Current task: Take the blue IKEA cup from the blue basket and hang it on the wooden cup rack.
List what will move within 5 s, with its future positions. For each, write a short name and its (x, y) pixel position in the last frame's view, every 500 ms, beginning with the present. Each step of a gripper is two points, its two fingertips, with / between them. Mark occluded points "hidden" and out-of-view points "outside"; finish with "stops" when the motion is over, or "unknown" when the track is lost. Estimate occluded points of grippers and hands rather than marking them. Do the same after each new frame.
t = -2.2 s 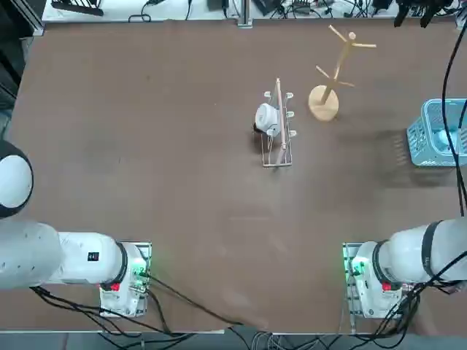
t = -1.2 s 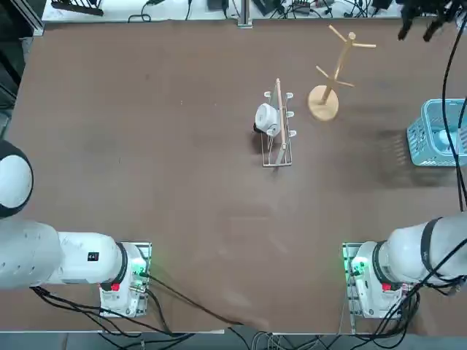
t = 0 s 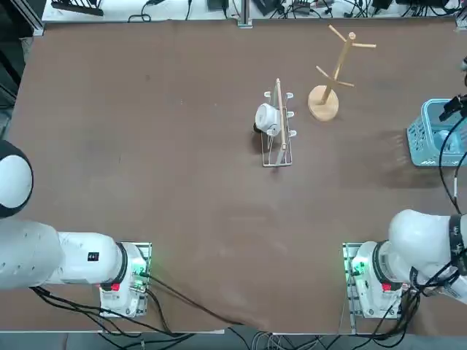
right gripper: (441, 119)/(463, 119) (435, 132)/(455, 133) (433, 135)/(453, 136) (434, 137)/(453, 138) (435, 139)/(453, 140) (435, 142)/(453, 142) (436, 144)/(451, 143) (436, 144)/(449, 142) (436, 144)/(447, 142) (436, 145)/(444, 143) (440, 138)/(447, 137)

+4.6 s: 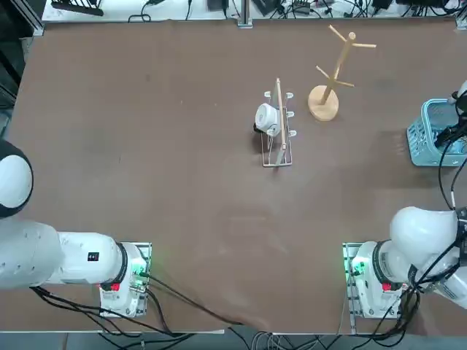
light blue cup: (446, 140) (448, 134) (450, 128) (458, 113) (452, 77) (433, 48) (411, 32) (396, 33) (380, 34) (370, 39) (369, 44)
right gripper: (436, 146)/(444, 144) (442, 135)/(448, 135) (447, 125)/(452, 126) (457, 106)/(462, 108) (453, 69)/(458, 71) (437, 39)/(442, 41) (416, 22)/(421, 24) (400, 23)/(405, 25) (384, 24)/(389, 26) (374, 29)/(381, 30) (373, 23)/(385, 25)

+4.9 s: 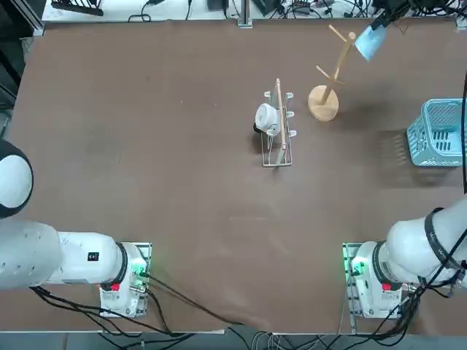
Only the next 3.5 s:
light blue cup: (370, 42) (365, 50) stops
right gripper: (372, 27)/(382, 28) (376, 11)/(393, 16) (379, 10)/(403, 11) (385, 16)/(411, 16) (389, 19)/(416, 20) stops

